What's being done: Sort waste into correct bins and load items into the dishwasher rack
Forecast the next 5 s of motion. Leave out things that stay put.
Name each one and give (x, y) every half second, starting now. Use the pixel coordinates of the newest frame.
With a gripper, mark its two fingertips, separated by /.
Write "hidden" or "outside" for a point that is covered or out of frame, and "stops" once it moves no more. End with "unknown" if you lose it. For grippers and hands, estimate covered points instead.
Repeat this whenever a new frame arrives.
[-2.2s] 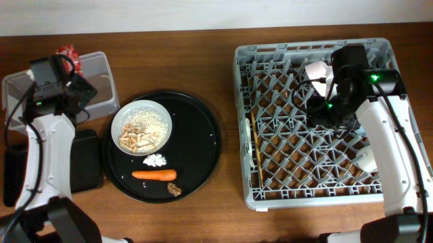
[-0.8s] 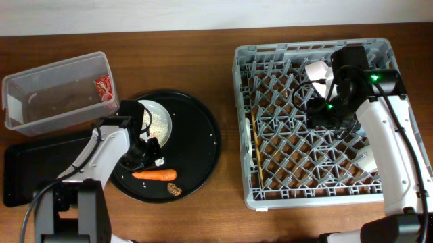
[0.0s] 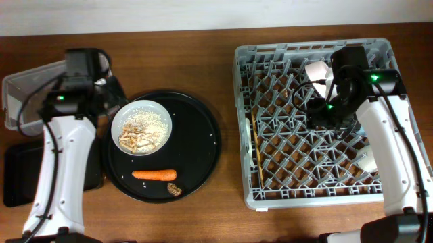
light grey plate: (141, 128) (141, 128) (141, 128) (141, 128) (141, 128) (141, 128) (140, 128) (135, 140) (131, 145) (126, 146) (93, 147)
rice and food scraps: (142, 131) (142, 131) (142, 131) (142, 131) (142, 132) (142, 132) (142, 133) (137, 144) (133, 150) (129, 151) (98, 153)
orange carrot: (155, 175) (155, 175) (155, 175) (155, 175) (155, 175) (155, 175) (156, 175) (152, 186) stops
brown food lump: (174, 190) (174, 190) (174, 190) (174, 190) (174, 190) (174, 190) (175, 189) (173, 198) (175, 199) stops
round black tray: (161, 146) (161, 146) (161, 146) (161, 146) (161, 146) (161, 146) (161, 146) (157, 156) stops
robot's left gripper: (107, 93)/(107, 93) (80, 89)/(93, 82) (139, 106)/(148, 102) (170, 121)/(179, 118) (170, 122)/(179, 120) (168, 124)/(174, 123) (169, 123)/(169, 123) (164, 137)/(164, 137) (161, 141)/(161, 141) (156, 140)/(156, 140) (125, 133)/(125, 133)

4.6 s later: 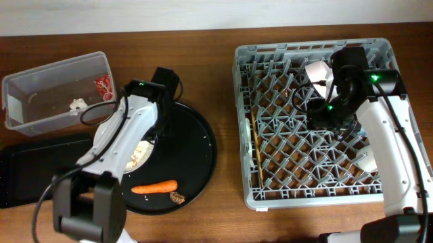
light grey plate: (124, 144) (88, 147) (66, 150) (63, 148) (63, 142) (62, 136) (58, 136) (76, 129) (160, 85) (251, 61) (271, 76)
rice and food scraps: (127, 149) (92, 154) (71, 157) (66, 167) stops
robot's left gripper: (154, 137)/(154, 137) (116, 133)/(116, 133) (91, 129)/(91, 129) (80, 129)/(80, 129) (66, 123)/(66, 123) (60, 122)/(60, 122) (54, 123)/(54, 123) (55, 122)/(55, 122) (146, 88)/(146, 88) (272, 68)/(272, 68) (281, 78)/(281, 78)
robot's right gripper: (310, 125)/(335, 126) (310, 125)/(335, 127) (310, 125)/(335, 127) (310, 126)/(335, 127) (310, 126)/(335, 128) (310, 127)/(335, 128) (310, 127)/(335, 129) (310, 128)/(336, 129) (336, 132)/(362, 139) stops

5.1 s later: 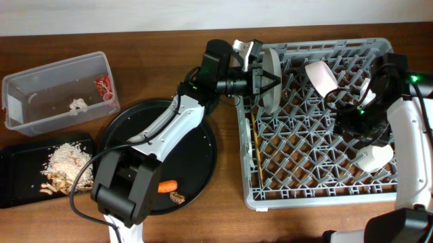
light grey plate: (271, 80) (254, 89) stops
orange carrot: (155, 187) (155, 187) (155, 187) (155, 187) (156, 185) (143, 182) (107, 181) (71, 180) (59, 183) (62, 188) (60, 188)
robot's left gripper: (280, 80)/(280, 80) (232, 95)/(250, 88) (152, 122)/(180, 108) (138, 177)/(163, 151) (148, 198)/(165, 172) (153, 181)/(156, 176) (125, 150)/(128, 145) (50, 173)/(52, 167) (56, 189)/(60, 179) (66, 157)/(77, 136) (151, 179)/(173, 167)

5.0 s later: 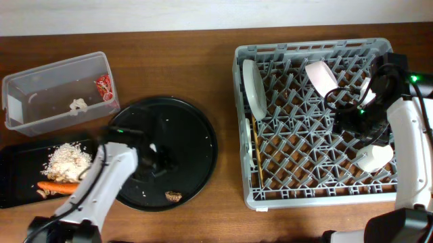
brown food lump: (173, 196) (174, 197) (163, 184) (123, 162) (61, 174) hidden hidden hidden hidden hidden (66, 173)
robot's left gripper: (151, 179)/(173, 167) (161, 201)/(183, 191) (171, 195)/(174, 193) (114, 160)/(116, 157) (54, 184)/(56, 180) (63, 182)/(69, 167) (110, 130)/(129, 119) (119, 154)/(155, 150) (108, 165)/(145, 160) (107, 168)/(144, 163) (107, 168)/(144, 163)
robot's right gripper: (334, 132)/(361, 140) (334, 132)/(361, 140) (334, 132)/(361, 140) (334, 132)/(361, 140) (334, 132)/(361, 140) (334, 132)/(361, 140) (312, 130)/(344, 136) (287, 126)/(320, 126) (306, 145)/(344, 142) (315, 157)/(355, 155) (319, 160)/(360, 157)

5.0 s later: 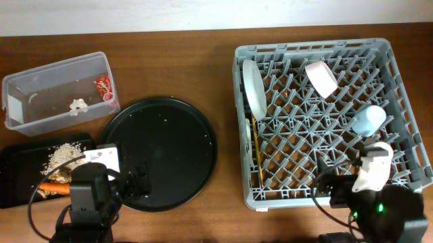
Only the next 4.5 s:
robot's left gripper: (107, 168)/(144, 163) (107, 169)/(144, 163) (107, 169)/(144, 163) (107, 169)/(144, 163) (106, 170)/(143, 164) (109, 156)/(144, 152) (112, 154)/(149, 154) stops
robot's right gripper: (319, 160)/(360, 157) (303, 146)/(340, 141) (296, 151)/(331, 144) stops

